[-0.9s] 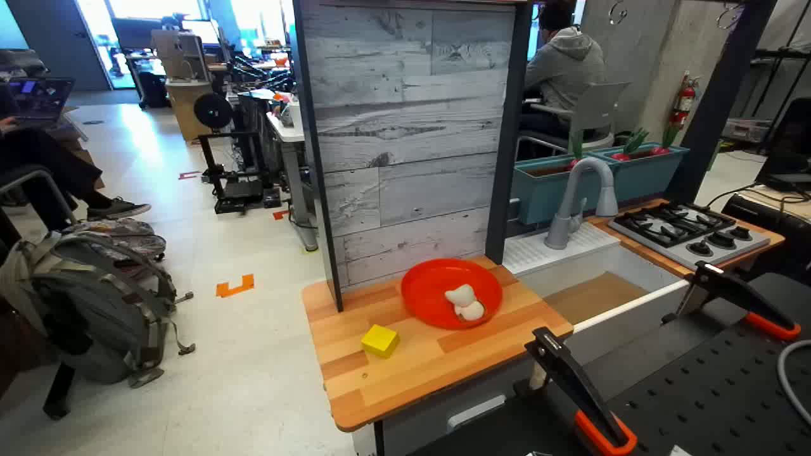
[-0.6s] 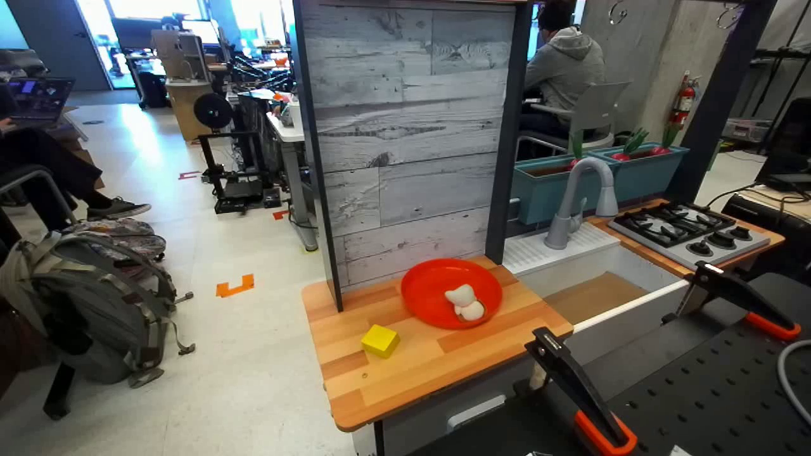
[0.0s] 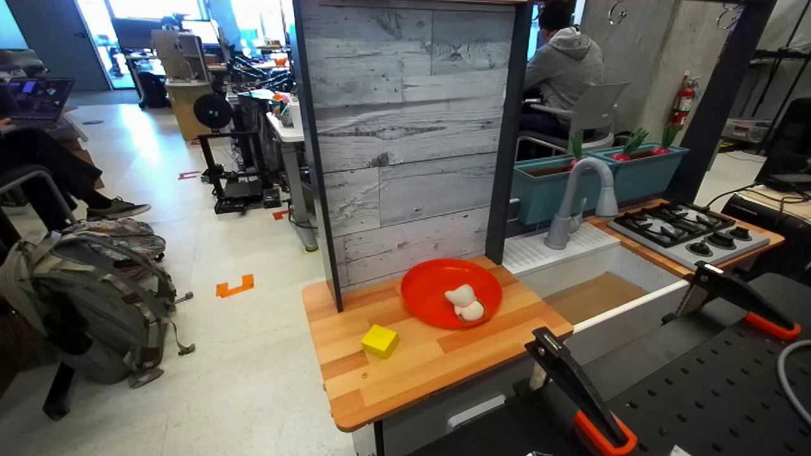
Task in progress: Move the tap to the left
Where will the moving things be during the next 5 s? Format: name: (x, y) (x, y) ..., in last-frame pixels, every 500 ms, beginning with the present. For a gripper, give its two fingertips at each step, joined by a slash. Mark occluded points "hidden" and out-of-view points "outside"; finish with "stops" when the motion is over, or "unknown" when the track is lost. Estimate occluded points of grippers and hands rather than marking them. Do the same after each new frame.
black robot gripper: outside (626, 65)/(688, 71) (613, 129)/(669, 132) (605, 167)/(656, 165) (590, 182)/(636, 177) (595, 186)/(623, 182) (596, 188)/(613, 185) (586, 187)/(603, 186) (568, 184)/(584, 186) (560, 181)/(580, 186) (542, 176)/(587, 182)

